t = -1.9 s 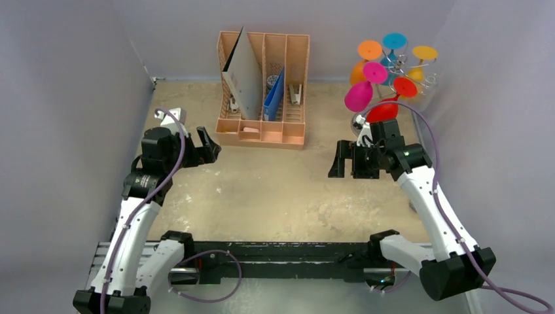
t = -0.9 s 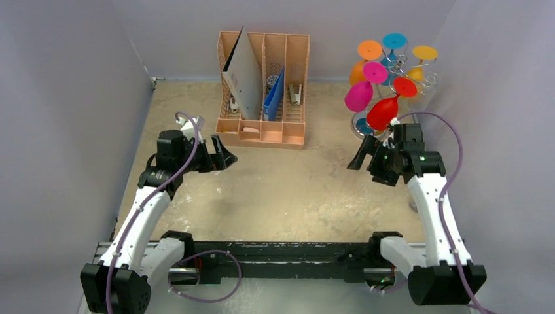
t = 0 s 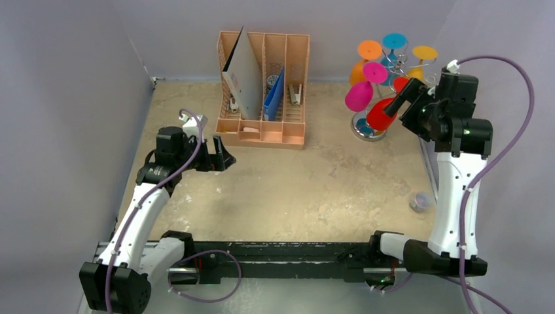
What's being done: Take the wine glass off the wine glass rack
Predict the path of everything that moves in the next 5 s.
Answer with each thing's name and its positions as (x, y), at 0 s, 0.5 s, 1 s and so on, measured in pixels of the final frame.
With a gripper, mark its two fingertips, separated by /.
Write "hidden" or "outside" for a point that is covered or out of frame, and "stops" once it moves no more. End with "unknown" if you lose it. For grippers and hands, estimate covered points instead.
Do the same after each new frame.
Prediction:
robot's right gripper: (386, 109)/(409, 125) (394, 98)/(406, 117) (400, 91)/(408, 108) (409, 90)/(413, 100) (411, 89)/(412, 93) (412, 88)/(412, 89) (410, 87)/(410, 87) (409, 86)/(409, 86) (408, 88)/(408, 88) (407, 88)/(407, 88) (412, 85)/(412, 85)

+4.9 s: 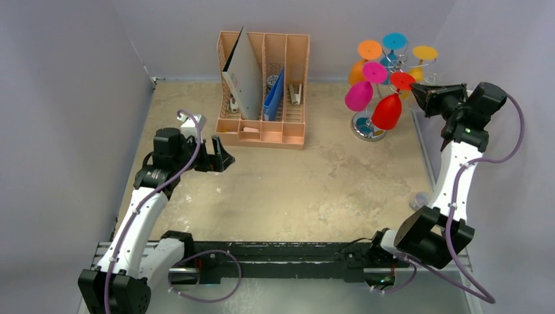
red wine glass: (390, 105) (390, 106) (387, 106) (388, 104) (389, 104) (393, 104) (398, 106) (403, 110) (408, 125) (390, 147) (355, 166)
robot's left gripper: (213, 156)/(234, 159) (213, 156)/(234, 159) (212, 156)/(234, 159) (212, 156)/(234, 159) (212, 156)/(233, 158) (212, 156)/(233, 158) (212, 156)/(233, 158) (212, 156)/(233, 158) (206, 155)/(229, 155) (210, 155)/(232, 155) (231, 153)/(245, 153)
robot's right gripper: (412, 85)/(412, 85) (411, 85)/(411, 85) (409, 86)/(409, 86) (405, 82)/(405, 82) (411, 83)/(411, 83) (416, 85)/(416, 85) (418, 87)/(418, 87) (422, 90)/(422, 90) (423, 104)/(423, 104) (401, 127)/(401, 127) (348, 152)/(348, 152)

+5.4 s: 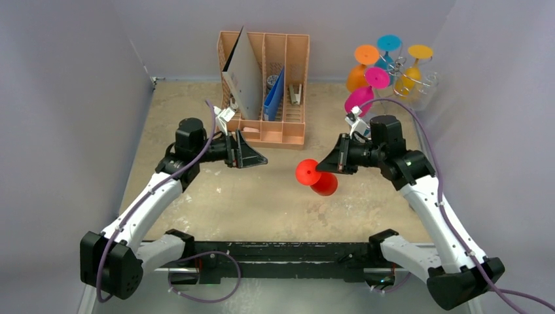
red wine glass: (320, 180) (305, 174) (294, 171) (289, 163) (284, 156) (285, 158) (285, 157) (283, 154) (278, 148) (273, 154) (272, 154)
robot's left gripper: (258, 158)/(267, 160) (276, 164)/(281, 167) (282, 164)/(285, 166) (284, 166)/(284, 166) (283, 165)/(283, 165) (280, 165)/(283, 167) (281, 166)/(282, 166) (284, 164)/(284, 165) (277, 169)/(278, 169) (269, 183)/(269, 184) (267, 185)/(267, 186)
robot's right gripper: (317, 167)/(317, 167) (304, 163)/(304, 163) (297, 159)/(297, 159) (296, 161)/(298, 161) (292, 169)/(293, 169) (290, 166)/(290, 166) (290, 165)/(290, 165) (290, 165)/(291, 165) (294, 163)/(302, 162) (299, 156)/(314, 156) (294, 154)/(309, 150)

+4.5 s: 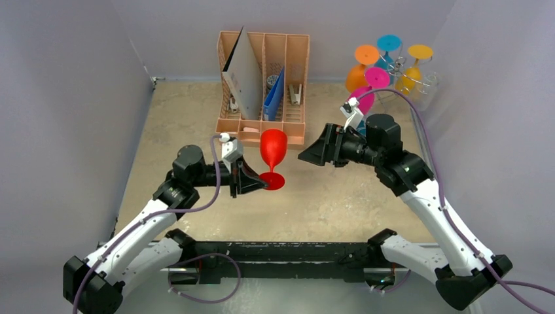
red wine glass: (273, 154) (272, 154) (280, 169) (283, 177) (283, 180) (285, 183) (286, 182) (288, 183) (292, 184) (295, 177) (274, 157)
robot's left gripper: (269, 183)/(269, 184) (267, 184)/(267, 186) (265, 201)/(265, 202) (263, 208)/(263, 209) (262, 210)/(262, 211) (263, 210)/(262, 211) (263, 211)/(262, 212) (264, 206)/(262, 210) (265, 197)/(263, 206) (231, 148)/(253, 162) (172, 153)/(199, 145)
robot's right gripper: (299, 156)/(314, 156) (294, 155)/(309, 151) (288, 150)/(301, 147) (287, 155)/(295, 154) (288, 153)/(299, 151) (283, 160)/(287, 162) (284, 161)/(285, 162) (287, 161)/(287, 161) (292, 166)/(292, 166) (291, 170)/(291, 170) (266, 150)/(267, 150)

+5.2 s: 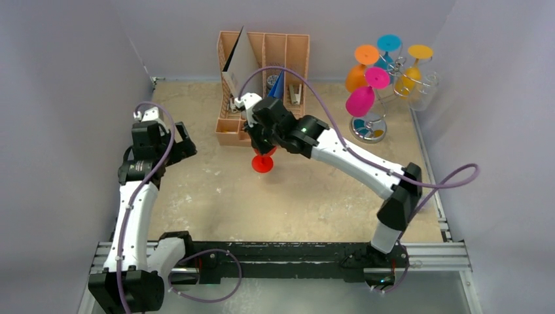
red wine glass: (264, 149) (246, 146) (242, 144) stops
robot's left gripper: (168, 156)/(194, 145) (167, 165)/(192, 153) (167, 165)/(192, 153) (167, 164)/(192, 152) (167, 163)/(192, 152) (168, 163)/(194, 151) (171, 163)/(196, 152) (175, 163)/(199, 152) stops
robot's right gripper: (253, 144)/(253, 144) (234, 145)/(234, 145) (230, 142)/(230, 142) (228, 146)/(231, 144) (222, 141)/(229, 134) (242, 144)/(259, 129) (306, 154)/(333, 145) (338, 130)/(367, 132) (363, 97)/(385, 110) (373, 87)/(385, 101) (378, 81)/(386, 92)

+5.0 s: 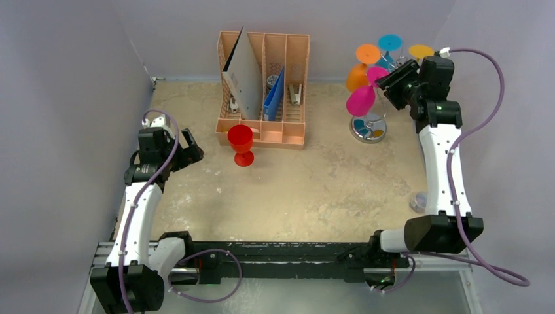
pink wine glass: (364, 95) (368, 95) (379, 95) (376, 97) (370, 97) (364, 93) (366, 92) (371, 92) (378, 95) (378, 101) (373, 115)
robot's left gripper: (178, 162)/(202, 152) (178, 162)/(202, 152) (178, 162)/(202, 152) (178, 162)/(202, 152) (178, 162)/(202, 152) (178, 162)/(202, 152) (178, 162)/(202, 152) (179, 162)/(203, 152) (179, 162)/(203, 153) (180, 162)/(203, 153) (181, 150)/(205, 140)
robot's right gripper: (378, 81)/(386, 91) (380, 81)/(383, 85) (382, 80)/(382, 80) (379, 79)/(379, 79) (376, 78)/(376, 78) (374, 75)/(374, 75) (375, 71)/(375, 71) (380, 72)/(380, 72) (385, 75)/(385, 75) (386, 82)/(386, 82) (379, 99)/(379, 99)

